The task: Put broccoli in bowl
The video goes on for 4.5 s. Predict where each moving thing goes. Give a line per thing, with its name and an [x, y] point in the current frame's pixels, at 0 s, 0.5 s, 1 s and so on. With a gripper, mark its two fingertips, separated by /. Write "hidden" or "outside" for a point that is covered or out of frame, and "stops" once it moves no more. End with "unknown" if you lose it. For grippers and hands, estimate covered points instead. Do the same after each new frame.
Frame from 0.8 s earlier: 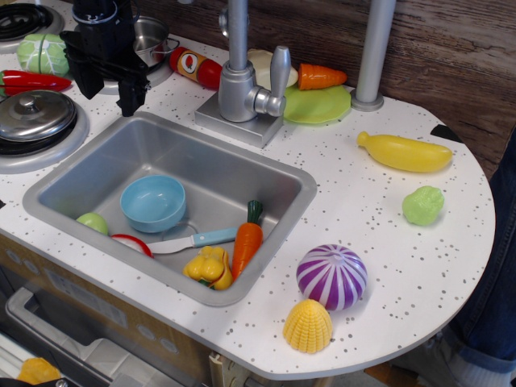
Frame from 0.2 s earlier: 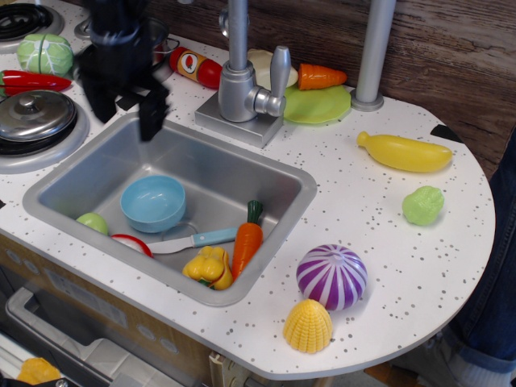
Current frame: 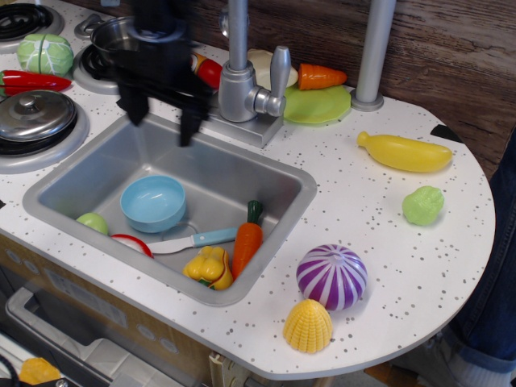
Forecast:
light green toy broccoli: [422, 206] [422, 206] [422, 206] [422, 206] [422, 206] [418, 204] [414, 205] [375, 179] [268, 135] [165, 120]
black robot gripper: [136, 124]/[184, 146] [264, 137]/[323, 164] [352, 153]/[416, 181] [381, 173]/[442, 198] [410, 193]/[467, 214] [384, 207]/[439, 225] [384, 214]/[429, 227] [347, 188]/[387, 201] [242, 141]/[278, 159] [144, 125]/[177, 144]

